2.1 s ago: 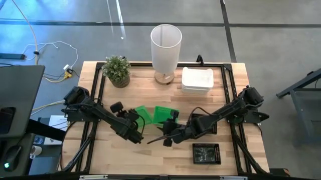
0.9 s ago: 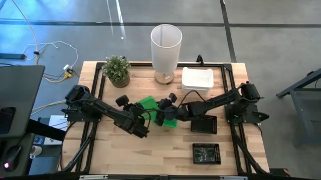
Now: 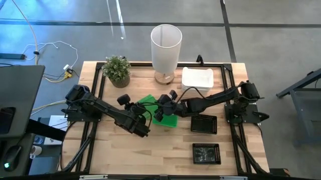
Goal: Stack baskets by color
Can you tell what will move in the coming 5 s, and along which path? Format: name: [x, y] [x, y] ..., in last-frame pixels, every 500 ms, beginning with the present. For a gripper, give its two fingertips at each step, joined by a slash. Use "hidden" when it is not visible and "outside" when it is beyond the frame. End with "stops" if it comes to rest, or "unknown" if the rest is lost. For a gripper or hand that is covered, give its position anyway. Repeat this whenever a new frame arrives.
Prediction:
green plastic basket: [147, 107] [147, 107] [148, 109] [149, 109] [152, 107] [162, 107] [172, 106] [171, 109] [165, 115] [167, 116] [169, 116]
robot's left gripper: [135, 103]/[135, 103] [134, 104]/[134, 104] [133, 104]/[135, 106] [134, 106]/[135, 109] [130, 107]/[132, 110] [122, 95]/[124, 99] [120, 91]/[122, 95] [121, 95]/[122, 99] [120, 100]/[121, 105] stops
robot's right gripper: [155, 103]/[155, 103] [155, 103]/[155, 103] [155, 104]/[155, 104] [157, 102]/[157, 102] [163, 100]/[163, 100] [172, 97]/[172, 97] [187, 96]/[187, 96] [184, 107]/[184, 107] [175, 118]/[175, 118] [177, 116]/[177, 116] [181, 116]/[182, 116]

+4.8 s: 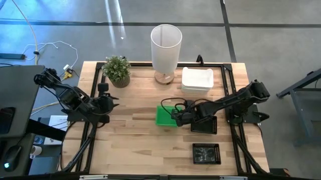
black plastic basket: [207, 154] [207, 154] [207, 154] [207, 154] [207, 154] [207, 154] [207, 154] [208, 154] [208, 154] [207, 149] [206, 139]
robot's right gripper: [180, 116]/[180, 116] [182, 116]/[184, 116] [183, 120]/[186, 119] [185, 136]/[187, 133] [200, 148]/[202, 145] [204, 147]/[205, 144] [204, 146]/[204, 143] [205, 147]/[205, 144] [205, 148]/[206, 144] [208, 147]/[208, 147] [206, 138]/[206, 138]

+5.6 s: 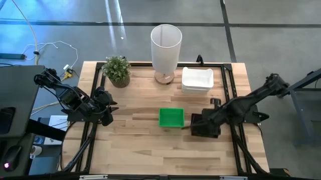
black plastic basket: [205, 127] [206, 122] [206, 121] [206, 118] [206, 119] [205, 121] [205, 123] stops
robot's left gripper: [118, 104]/[119, 108] [118, 104]/[119, 108] [117, 104]/[119, 108] [117, 104]/[119, 108] [117, 104]/[119, 108] [118, 104]/[119, 108] [118, 104]/[119, 108] [118, 104]/[119, 108] [118, 104]/[119, 108] [122, 108]/[123, 111] [130, 118]/[130, 122]
robot's right gripper: [207, 119]/[207, 119] [208, 114]/[208, 114] [207, 113]/[207, 113] [208, 110]/[208, 110] [207, 111]/[207, 111] [207, 114]/[207, 114] [206, 116]/[206, 116] [206, 117]/[206, 117] [207, 118]/[207, 114] [204, 111]/[204, 107] [202, 115]/[202, 110]

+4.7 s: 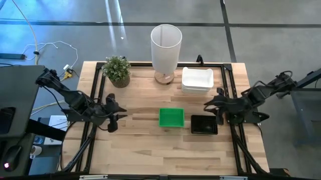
robot's left gripper: [126, 111]/[127, 115] [130, 119]/[130, 123] [128, 118]/[127, 122] [125, 116]/[124, 120] stops
robot's right gripper: [204, 110]/[204, 105] [201, 119]/[200, 115] [202, 120]/[201, 116] [209, 113]/[208, 108] [212, 121]/[210, 116] [210, 125]/[208, 120] stops

